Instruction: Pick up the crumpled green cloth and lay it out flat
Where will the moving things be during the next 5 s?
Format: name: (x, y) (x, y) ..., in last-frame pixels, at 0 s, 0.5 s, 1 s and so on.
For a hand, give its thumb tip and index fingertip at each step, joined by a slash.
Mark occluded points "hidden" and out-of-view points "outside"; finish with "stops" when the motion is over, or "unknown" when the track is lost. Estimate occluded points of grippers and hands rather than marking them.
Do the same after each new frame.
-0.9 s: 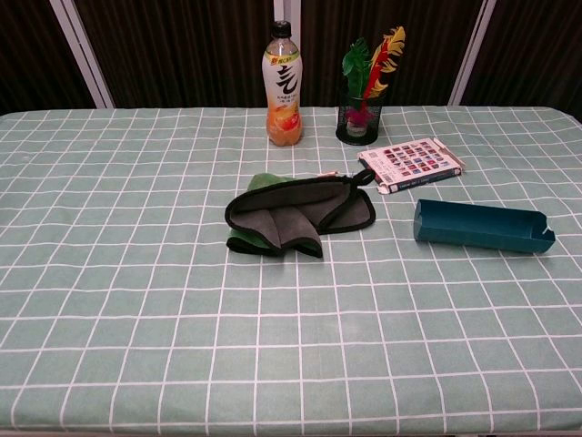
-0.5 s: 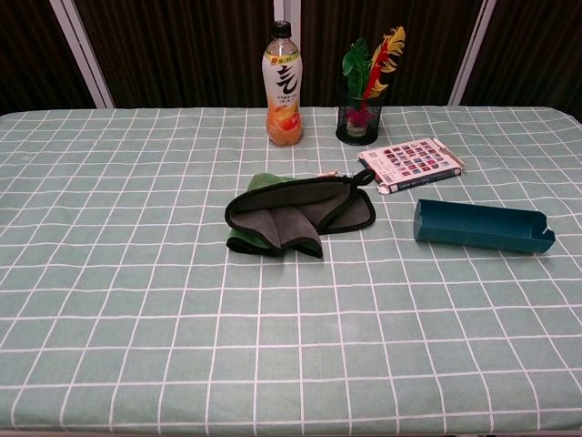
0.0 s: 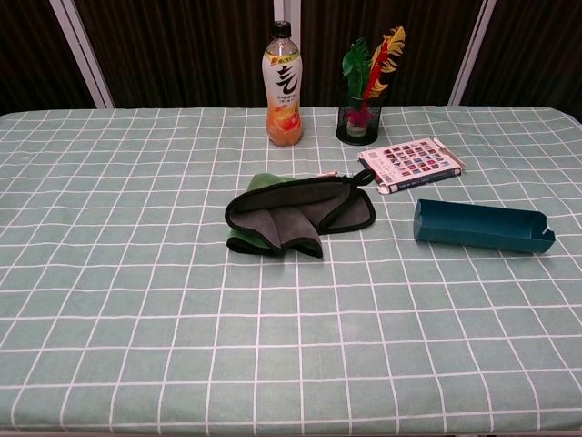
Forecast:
green and grey cloth: (295, 212) (295, 212) (295, 212) (294, 213) (290, 210) (281, 195) (275, 175) (274, 129) (241, 127) (223, 147) (215, 158)
left robot hand: outside outside outside outside outside (53, 157)/(67, 102) (104, 159)/(119, 106) (150, 157)/(163, 105) (150, 153)/(157, 115) (166, 151)/(167, 133) (193, 144)/(180, 136)
right robot hand: outside (459, 194)/(438, 151) (400, 198)/(383, 164) (338, 195)/(328, 175) (309, 176)/(303, 160) (268, 142)/(262, 123) (248, 92)/(244, 72) (262, 18)/(257, 12) (220, 27)/(214, 15) (193, 58)/(187, 43) (178, 77)/(172, 63)

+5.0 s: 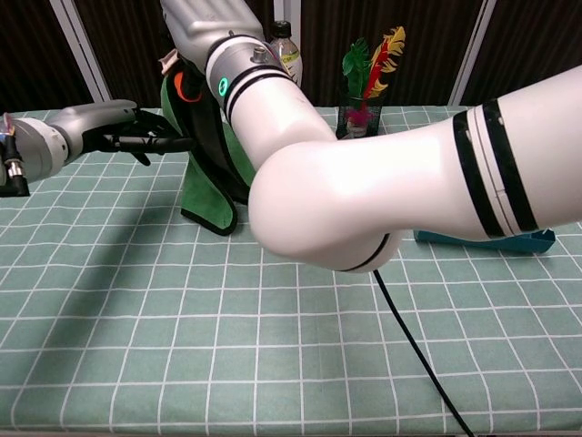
green and grey cloth: (215, 158) (214, 150) (229, 133) (241, 131) (249, 128) (249, 116) (243, 84) (247, 116) (253, 168) (244, 210) (241, 234)
left robot hand: (193, 144)/(180, 136) (207, 149)/(185, 137) (206, 185)/(190, 154) (195, 176)/(186, 150) (181, 165)/(179, 140) (167, 120)/(156, 96) (149, 50)/(136, 25) (145, 96)/(138, 73) (135, 176)/(150, 150) (116, 240)/(131, 211) (118, 278)/(137, 247)
right robot hand: (178, 77)/(172, 63) (177, 63)/(172, 48) (205, 36)/(199, 22) (234, 29)/(229, 14) (259, 21)/(254, 6) (279, 3)/(275, 0) outside (289, 54)/(283, 32) (315, 135)/(306, 114) (337, 194)/(327, 172) (344, 263)/(329, 235)

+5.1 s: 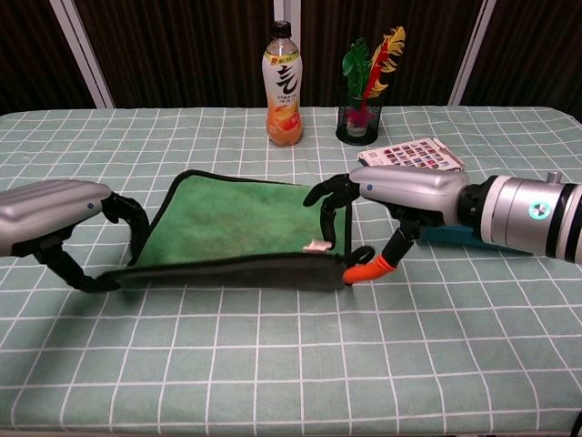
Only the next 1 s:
green and grey cloth: (240, 239) (240, 260) (240, 260)
left robot hand: (118, 286)/(138, 254) (107, 290)/(165, 202) (17, 187)/(31, 103)
right robot hand: (346, 277)/(329, 248) (336, 274)/(310, 208) (476, 159)/(442, 100)

